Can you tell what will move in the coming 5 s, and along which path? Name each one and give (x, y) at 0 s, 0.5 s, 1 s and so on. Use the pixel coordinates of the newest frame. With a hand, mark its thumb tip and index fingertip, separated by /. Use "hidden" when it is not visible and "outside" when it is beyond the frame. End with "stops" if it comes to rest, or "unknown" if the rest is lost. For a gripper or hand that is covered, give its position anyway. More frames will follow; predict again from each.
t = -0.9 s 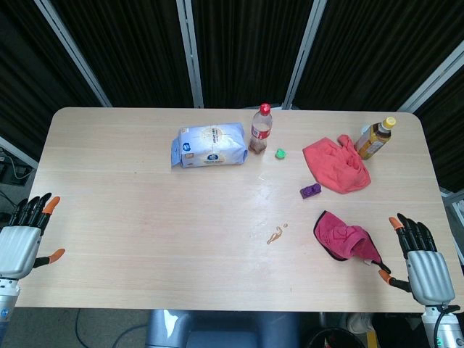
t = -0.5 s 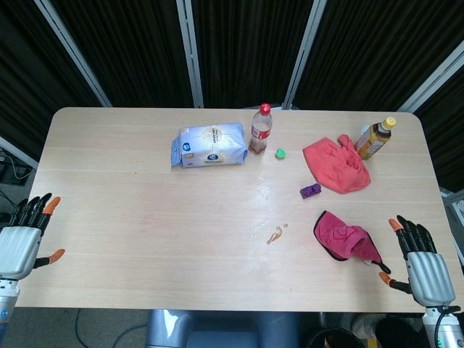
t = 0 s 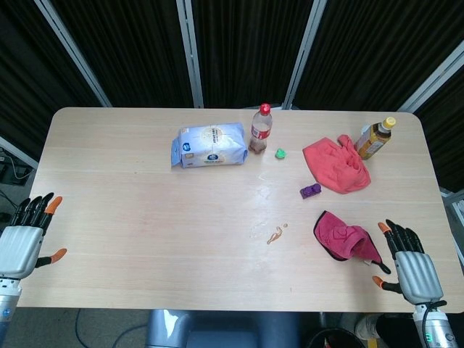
magenta cloth with black trim: (347, 239) (347, 239) (347, 239) (347, 239) (348, 240) (319, 237) (286, 239) (286, 240) (318, 231) (308, 235) (285, 241)
right robot hand: (373, 277)/(379, 223) (351, 273)/(355, 222) (347, 267)/(349, 222) (341, 256)/(344, 225) (343, 253)/(343, 230) (315, 248)/(313, 227) (285, 249)/(280, 229) (287, 250)/(283, 230) (320, 239)/(320, 219) (305, 246)/(303, 225) (283, 253)/(279, 232)

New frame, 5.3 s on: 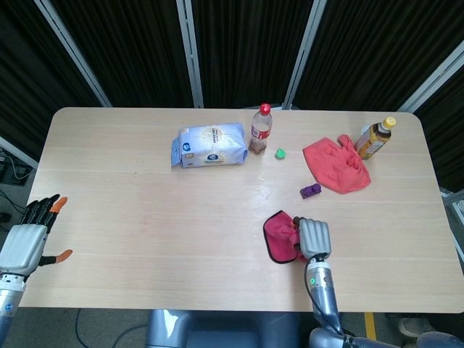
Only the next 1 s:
magenta cloth with black trim: (291, 239) (344, 223) (331, 225)
right robot hand: (296, 246)/(294, 225) (347, 228)/(351, 207) (344, 229)/(351, 180)

